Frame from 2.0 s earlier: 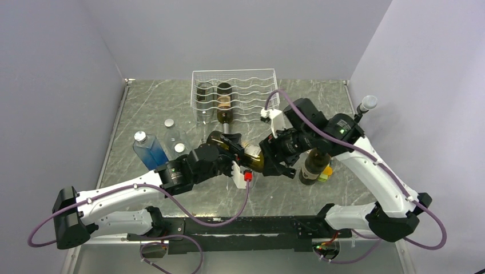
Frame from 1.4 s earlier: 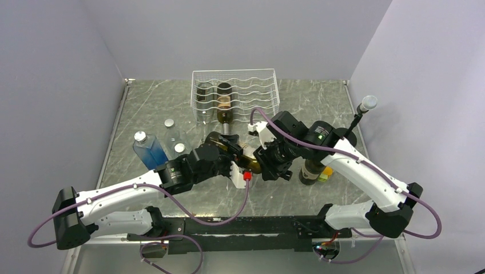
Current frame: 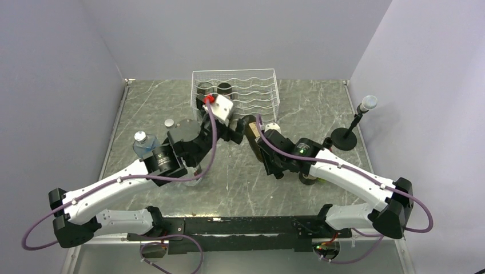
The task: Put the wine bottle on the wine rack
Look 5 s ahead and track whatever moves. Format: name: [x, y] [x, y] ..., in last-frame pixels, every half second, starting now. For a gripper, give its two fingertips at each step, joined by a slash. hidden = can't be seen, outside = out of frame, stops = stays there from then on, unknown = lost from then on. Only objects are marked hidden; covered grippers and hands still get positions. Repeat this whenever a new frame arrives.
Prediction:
dark wine bottle: [256, 139] [252, 136] [248, 134] [246, 127] [244, 116] [242, 106] stops
robot's left gripper: [223, 102]/[248, 118] [201, 114]/[226, 118] [175, 113]/[200, 118] [174, 118]/[199, 122] [177, 120]/[203, 126] [180, 123]/[205, 128] [180, 125]/[204, 130] [181, 126]/[206, 132] [185, 131]/[209, 137] [200, 129]/[222, 138] [213, 131]/[234, 141]
robot's right gripper: [268, 167]/[275, 164] [262, 161]/[269, 158] [256, 159]/[263, 157] [251, 152]/[258, 151] [241, 141]/[247, 141] [237, 129]/[242, 130] [233, 120]/[245, 123] [239, 118]/[257, 122] [260, 95]/[284, 96] [317, 115]/[346, 119] [320, 138]/[338, 140]

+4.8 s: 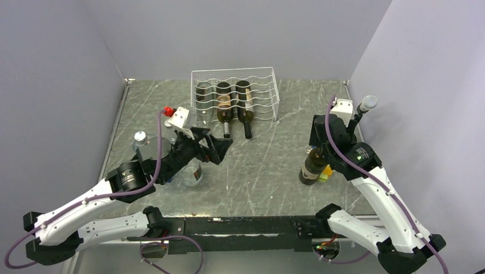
dark wine bottle with cream label: [314, 165] [314, 165] [289, 163] [268, 173] [261, 177] [256, 169] [266, 154] [266, 148] [263, 148] [269, 146] [277, 140]
robot's left gripper: [210, 130]/[232, 139] [218, 134]/[239, 144] [240, 146]/[258, 160] [253, 167]/[264, 186] [260, 181]/[265, 197] [246, 167]/[252, 187] [258, 136]/[258, 156] [262, 131]/[258, 148] [263, 130]/[258, 147] [263, 130]/[258, 147] [264, 122]/[260, 143]
robot's right gripper: [319, 134]/[340, 137] [321, 140]/[330, 142] [303, 135]/[311, 134] [281, 144]/[287, 143] [273, 145]/[278, 143] [276, 140]/[295, 134] [284, 151]/[304, 145] [284, 166]/[297, 162] [278, 173]/[291, 168] [279, 174]/[284, 172] [285, 169]/[292, 167]

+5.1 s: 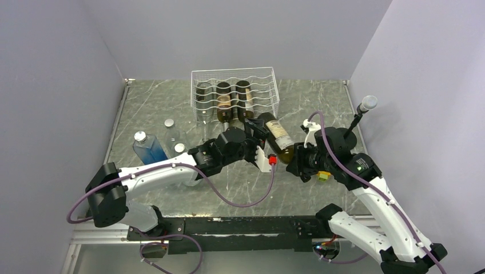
dark wine bottle with cream label: [278, 139] [282, 138] [279, 135] [273, 131] [269, 119] [266, 104] stops
robot's left gripper: [263, 122]/[259, 143] [240, 123]/[252, 149] [209, 135]/[229, 150] [176, 142]/[195, 151] [174, 142]/[195, 150] [180, 144]/[201, 150] [182, 144]/[204, 150] [182, 144]/[203, 150] [170, 142]/[192, 140] [171, 139]/[190, 142] [155, 132]/[174, 134]
robot's right gripper: [288, 168]/[295, 167] [285, 171]/[292, 171] [280, 158]/[287, 159] [275, 154]/[282, 154] [269, 145]/[275, 145] [262, 125]/[268, 127] [259, 120]/[264, 122] [259, 112]/[274, 119] [261, 102]/[280, 104] [230, 139]/[246, 130] [187, 157]/[202, 140]

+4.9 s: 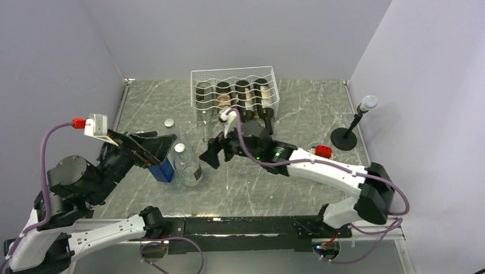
clear glass bottle with label: [188, 167] [188, 167] [188, 167] [197, 164] [242, 168] [247, 180] [242, 177] [237, 172] [238, 171] [231, 166] [229, 165]
robot's left gripper: [157, 132]/[176, 135] [150, 133]/[167, 135] [151, 134]/[169, 138] [155, 136]/[173, 142] [195, 151]/[214, 159] [223, 181]/[242, 189] [221, 188]/[242, 194] [210, 181]/[230, 182] [211, 175]/[232, 175] [209, 169]/[230, 167] [207, 170]/[228, 168]
robot's right gripper: [200, 156]/[215, 141] [173, 158]/[187, 143] [178, 156]/[185, 149] [195, 154]/[201, 148] [244, 154]/[252, 150] [256, 171]/[262, 168] [254, 177]/[259, 173] [257, 203]/[263, 199] [258, 209]/[264, 205] [251, 205]/[257, 200] [242, 203]/[256, 193]

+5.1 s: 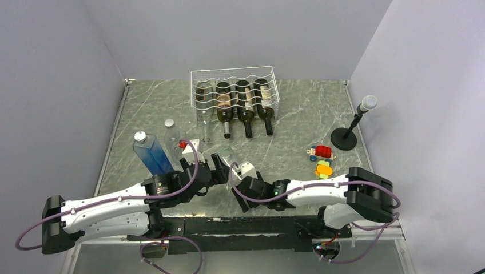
clear glass bottle with label: [229, 165] [226, 164] [224, 162] [225, 157] [238, 130] [260, 89] [263, 84] stops
robot's left gripper: [207, 170]/[228, 168] [204, 169]/[225, 167] [203, 169]/[224, 166] [199, 165]/[220, 162] [189, 155]/[209, 153] [185, 157]/[204, 154] [188, 159]/[207, 156] [187, 157]/[206, 155] [184, 158]/[201, 155] [176, 152]/[193, 149] [170, 149]/[186, 147]
robot's right gripper: [240, 202]/[254, 192] [234, 194]/[245, 187] [234, 189]/[241, 185] [243, 190]/[250, 186] [251, 160]/[259, 156] [261, 114]/[269, 113] [258, 103]/[266, 102] [262, 101]/[270, 101] [257, 93]/[276, 93] [262, 65]/[285, 66] [223, 95]/[243, 83]

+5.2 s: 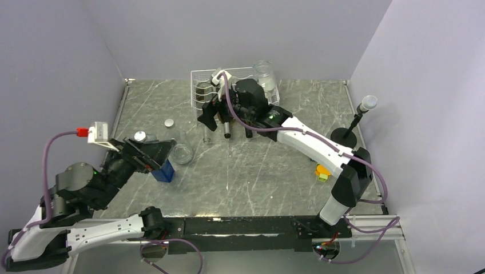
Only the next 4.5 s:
clear glass bottle: [178, 145] [178, 145] [178, 145] [182, 146] [207, 156] [233, 172] [240, 181] [244, 183] [245, 180] [240, 180]
robot's left gripper: [159, 141]/[175, 140] [141, 136]/[155, 136] [140, 139]/[154, 138] [142, 141]/[156, 139] [159, 145]/[176, 146] [206, 167]/[227, 172] [226, 182]/[246, 191] [231, 183]/[252, 192] [227, 180]/[247, 189] [228, 179]/[247, 190]
robot's right gripper: [198, 118]/[213, 101] [165, 138]/[176, 121] [168, 139]/[177, 127] [170, 135]/[175, 129] [202, 143]/[208, 137] [226, 155]/[233, 150] [239, 164]/[246, 160] [252, 168]/[259, 165] [258, 174]/[264, 172] [250, 177]/[257, 173]

